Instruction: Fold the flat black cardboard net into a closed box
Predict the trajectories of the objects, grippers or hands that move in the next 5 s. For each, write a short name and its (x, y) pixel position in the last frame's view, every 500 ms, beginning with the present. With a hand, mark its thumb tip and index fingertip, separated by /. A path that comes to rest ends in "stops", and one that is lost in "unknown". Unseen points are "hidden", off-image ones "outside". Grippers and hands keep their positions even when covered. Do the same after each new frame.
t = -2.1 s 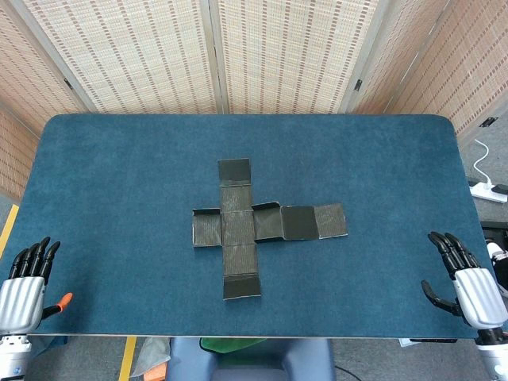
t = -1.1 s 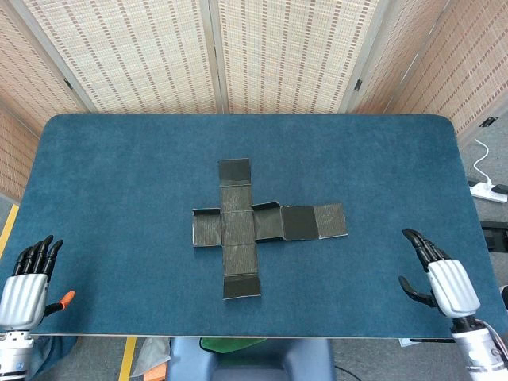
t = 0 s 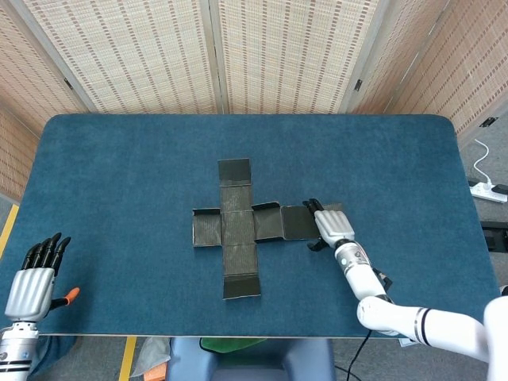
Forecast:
black cardboard box net: (256, 226) (256, 226) (256, 226) (253, 229) (248, 235) (240, 241) (237, 243) (239, 243) (241, 248) (237, 248) (233, 250)
left robot hand: (79, 289)/(70, 238) (79, 288)/(71, 237) (78, 289)/(72, 238) (83, 283)/(76, 233) (103, 265)/(101, 220) (139, 246)/(146, 207) (164, 250)/(173, 206) (182, 252)/(190, 206) (191, 256)/(196, 204) (203, 267)/(210, 216) (210, 279)/(218, 229)
right robot hand: (308, 245)/(304, 202) (299, 245)/(294, 200) (296, 243)/(288, 200) (293, 245)/(285, 205) (287, 248)/(278, 210) (280, 252)/(269, 213) (278, 253)/(266, 213) (279, 252)/(266, 212) (267, 244)/(253, 211) (250, 248)/(234, 220) (239, 254)/(221, 228)

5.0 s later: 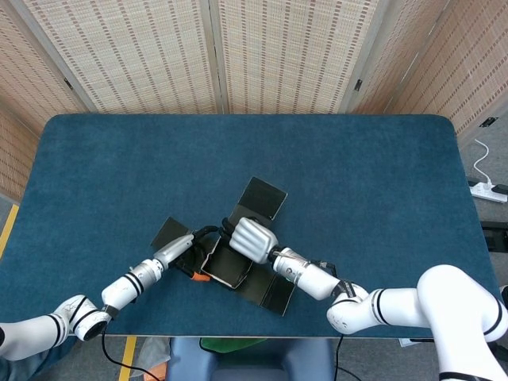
black cardboard box net: (233, 250) (229, 251) (230, 254) (214, 234) (199, 214) (194, 207) (194, 209) (190, 213) (190, 214) (196, 217) (203, 232)
left robot hand: (210, 279)/(218, 229) (212, 284)/(214, 237) (213, 285)/(212, 244) (199, 271)/(193, 235) (182, 251)/(173, 224) (177, 245)/(167, 219) (181, 249)/(170, 220) (183, 256)/(171, 222) (190, 260)/(178, 221) (194, 266)/(183, 226) (200, 277)/(193, 237)
right robot hand: (239, 254)/(221, 228) (233, 256)/(211, 233) (233, 258)/(205, 233) (267, 251)/(238, 217) (303, 240)/(288, 197) (287, 238)/(272, 187) (250, 237)/(224, 181) (237, 231)/(216, 179) (223, 237)/(195, 198) (216, 249)/(188, 218) (218, 263)/(196, 239)

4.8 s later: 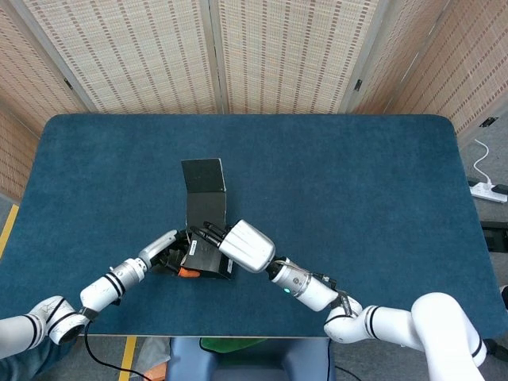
black cardboard box net: (202, 228) (205, 238) (205, 240) (206, 240) (207, 240) (209, 242) (214, 241) (216, 241) (217, 241) (216, 240) (226, 237)
left robot hand: (199, 275)/(190, 233) (202, 282)/(197, 242) (202, 283)/(198, 244) (203, 285)/(199, 244) (205, 286)/(200, 244) (206, 287)/(202, 244) (207, 286)/(205, 243) (209, 285)/(207, 243) (210, 285)/(208, 243) (209, 283)/(207, 241) (208, 277)/(212, 233)
right robot hand: (217, 259)/(191, 229) (219, 270)/(203, 252) (221, 273)/(207, 260) (221, 275)/(209, 264) (225, 278)/(213, 267) (225, 282)/(214, 271) (229, 283)/(218, 271) (233, 284)/(221, 273) (234, 285)/(224, 274) (235, 284)/(225, 272) (241, 280)/(207, 259)

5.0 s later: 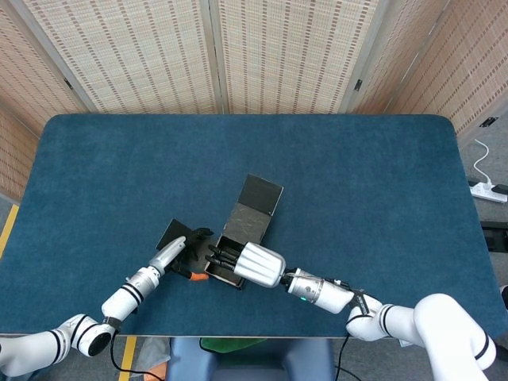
black cardboard box net: (227, 237) (228, 236) (225, 234) (219, 232) (215, 230) (214, 230) (212, 223) (211, 194) (210, 197) (225, 209) (223, 220)
left robot hand: (208, 276)/(213, 233) (192, 271)/(189, 216) (186, 275)/(183, 219) (181, 277)/(178, 221) (180, 277)/(177, 221) (178, 277)/(174, 221) (174, 279)/(170, 230) (176, 291)/(174, 266) (190, 307)/(205, 271) (175, 272)/(183, 231) (185, 266)/(198, 226)
right robot hand: (241, 280)/(206, 258) (277, 279)/(248, 239) (265, 276)/(255, 229) (255, 272)/(254, 222) (250, 276)/(248, 227) (243, 281)/(246, 233) (232, 270)/(243, 225) (224, 243)/(242, 204) (229, 245)/(248, 205) (239, 261)/(256, 220) (236, 274)/(250, 231)

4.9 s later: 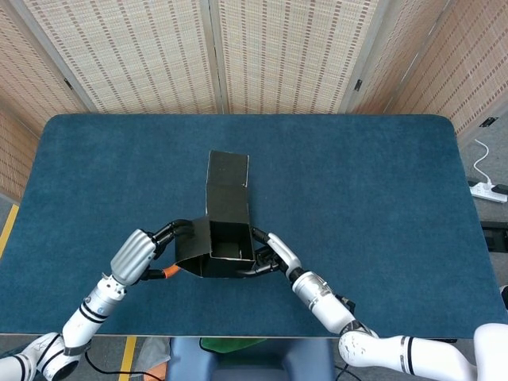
black cardboard box net: (223, 219) (222, 224) (225, 226) (224, 228) (224, 231) (225, 234) (224, 236) (223, 234) (225, 222) (225, 216) (230, 216)
left robot hand: (179, 266)/(193, 225) (199, 265)/(213, 229) (203, 269)/(218, 240) (207, 273)/(223, 249) (209, 277)/(224, 257) (210, 281)/(222, 263) (210, 283)/(221, 265) (207, 282)/(219, 263) (200, 274)/(216, 246) (194, 275)/(207, 232) (190, 277)/(197, 224)
right robot hand: (237, 272)/(252, 229) (235, 279)/(247, 235) (238, 279)/(247, 235) (239, 280)/(246, 236) (241, 283)/(246, 240) (242, 287)/(246, 243) (242, 289)/(247, 245) (239, 287)/(245, 243) (237, 275)/(246, 233) (239, 274)/(247, 226) (244, 281)/(250, 228)

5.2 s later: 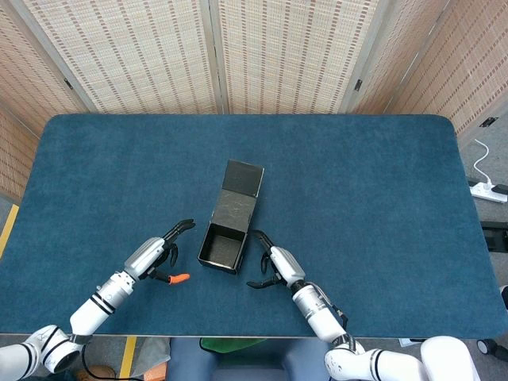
black cardboard box net: (233, 217) (233, 217) (234, 218) (234, 217) (234, 218) (221, 216) (221, 232) (210, 260) (207, 256) (202, 254) (201, 255)
left robot hand: (189, 276)/(194, 221) (199, 271)/(203, 222) (210, 270)/(211, 223) (215, 269)/(214, 224) (221, 271)/(215, 230) (210, 276)/(202, 231) (207, 281)/(203, 234) (194, 271)/(197, 225) (191, 270)/(194, 222) (184, 273)/(191, 221) (183, 276)/(190, 223)
right robot hand: (247, 283)/(252, 231) (262, 277)/(265, 218) (269, 272)/(274, 212) (271, 271)/(276, 212) (281, 264)/(291, 207) (265, 237)/(275, 189) (232, 225)/(234, 184) (203, 257)/(200, 203) (211, 268)/(199, 217) stops

